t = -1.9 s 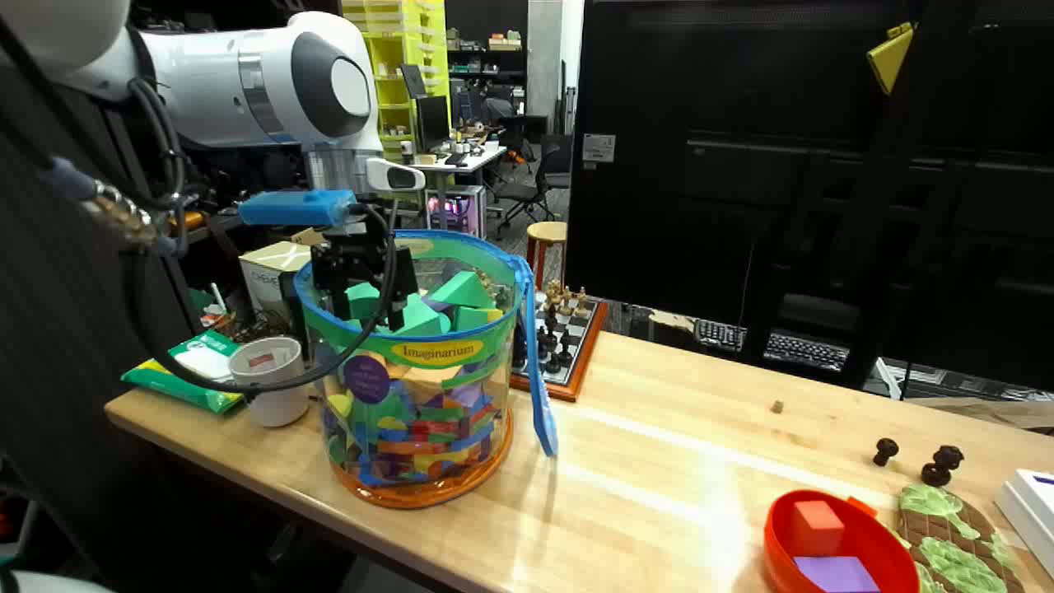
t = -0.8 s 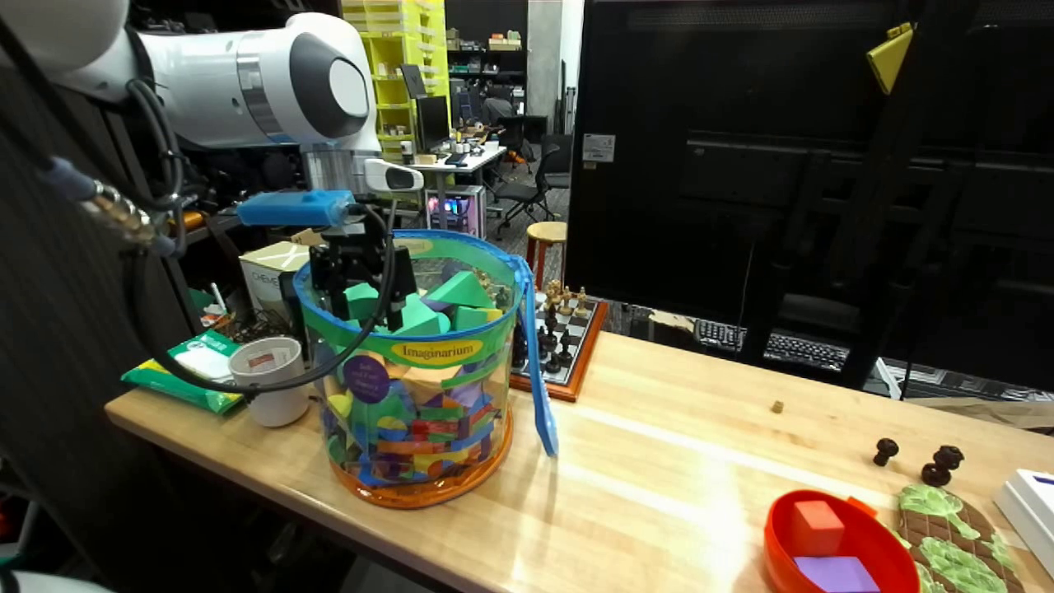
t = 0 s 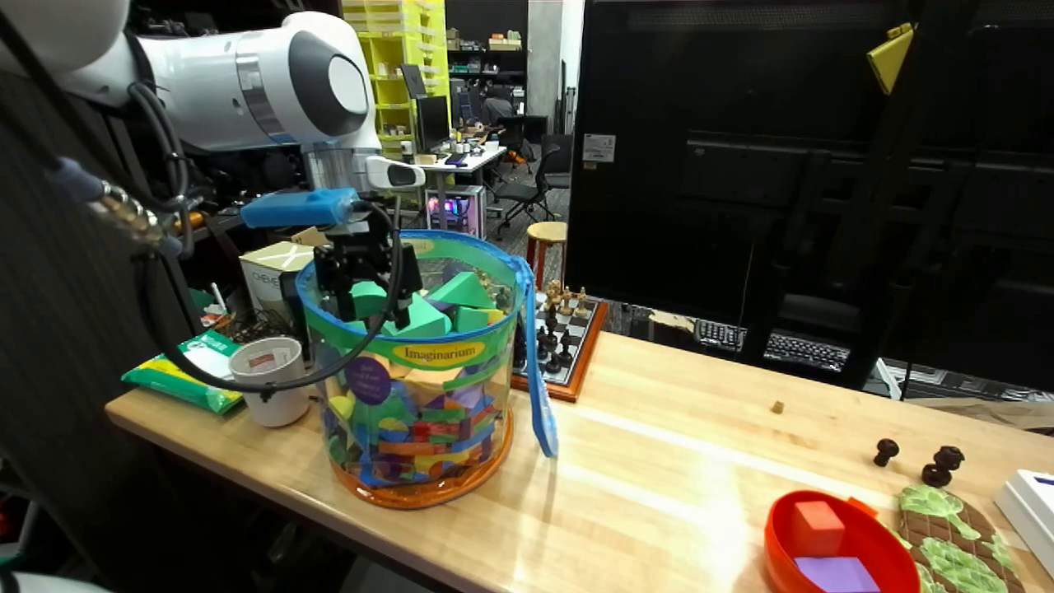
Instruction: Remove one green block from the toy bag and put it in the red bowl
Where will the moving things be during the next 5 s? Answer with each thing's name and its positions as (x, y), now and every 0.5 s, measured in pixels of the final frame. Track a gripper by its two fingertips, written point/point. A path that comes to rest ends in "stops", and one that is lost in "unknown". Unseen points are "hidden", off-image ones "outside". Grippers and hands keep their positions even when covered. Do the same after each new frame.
green arch block: (397, 315) (396, 314) (395, 313) (395, 313) (394, 316) (391, 312) (391, 292) (392, 267) (434, 253) (481, 289) (503, 313)
gripper: (402, 327)/(352, 323) (408, 318)/(357, 317) (416, 303)/(365, 301) (441, 321)/(390, 311) (443, 342)/(397, 328) (434, 340)/(401, 330) (428, 327)/(395, 318) (431, 295)/(398, 286) (466, 281)/(436, 264) (506, 337)/(488, 308) (514, 365)/(506, 327)

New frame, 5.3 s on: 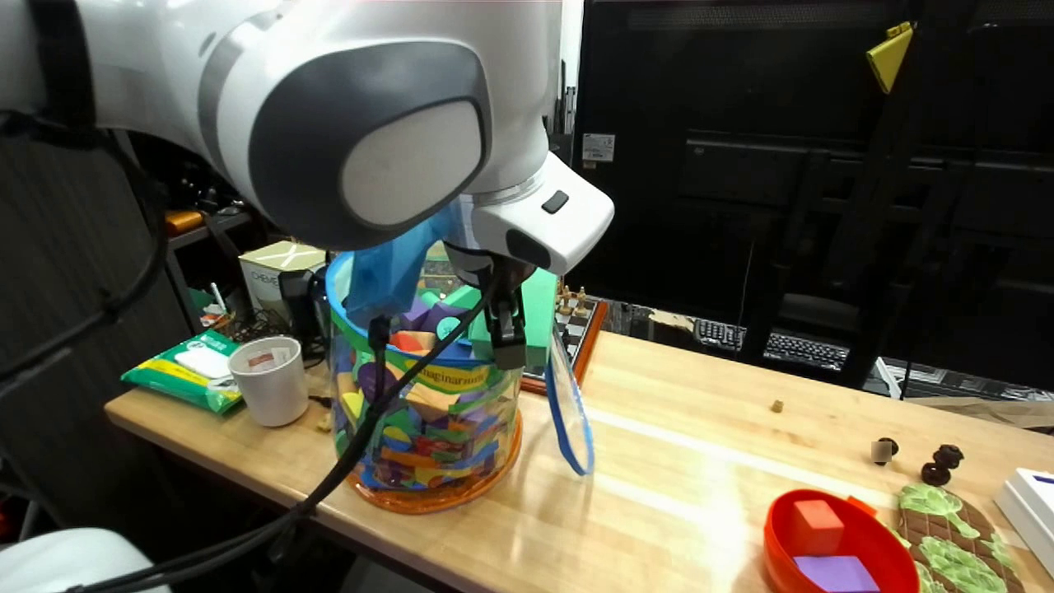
green arch block: (511, 318) (522, 275) (558, 320) (600, 385) (631, 457) (678, 508) (746, 499) (790, 449) (812, 437) (826, 480) (843, 518)
gripper: (513, 366)/(506, 325) (503, 341)/(498, 294) (534, 402)/(540, 354) (566, 452)/(581, 404) (584, 513)/(604, 466) (629, 554)/(650, 504) (731, 566)/(739, 508) (773, 499)/(767, 454) (801, 482)/(789, 441) (817, 520)/(803, 478) (836, 560)/(823, 515)

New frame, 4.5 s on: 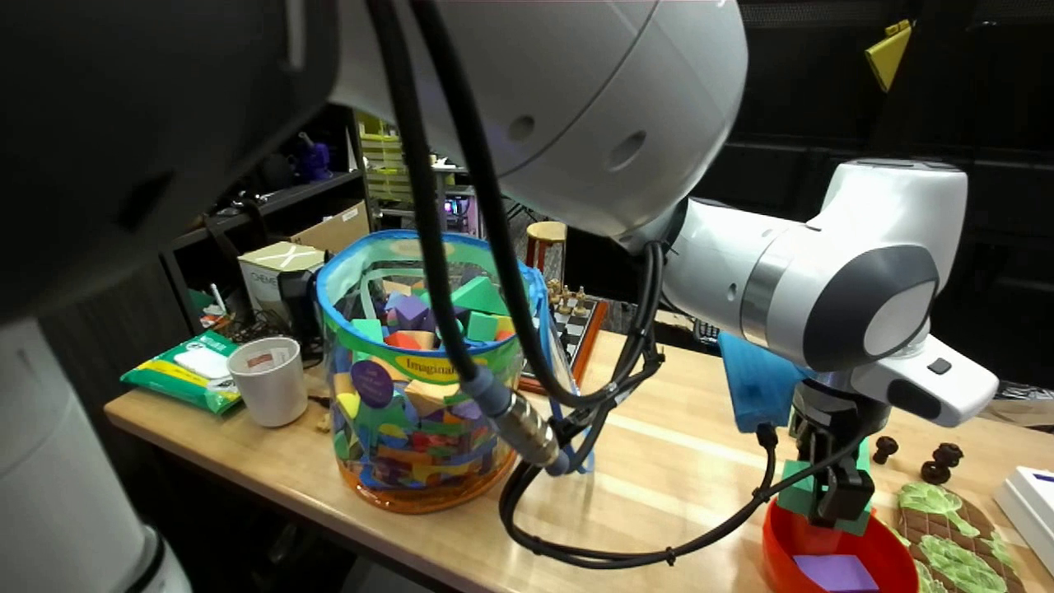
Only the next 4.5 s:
green arch block: (827, 483) (844, 521) (856, 544) (858, 543) (860, 540) (862, 534) stops
gripper: (819, 523)/(804, 481) (837, 563)/(824, 517) (844, 588)/(833, 539) outside/(830, 521) (852, 558)/(825, 486) (835, 475)/(801, 415) (827, 440)/(792, 379) (822, 423)/(787, 358) (812, 420)/(779, 352) (808, 421)/(775, 349)

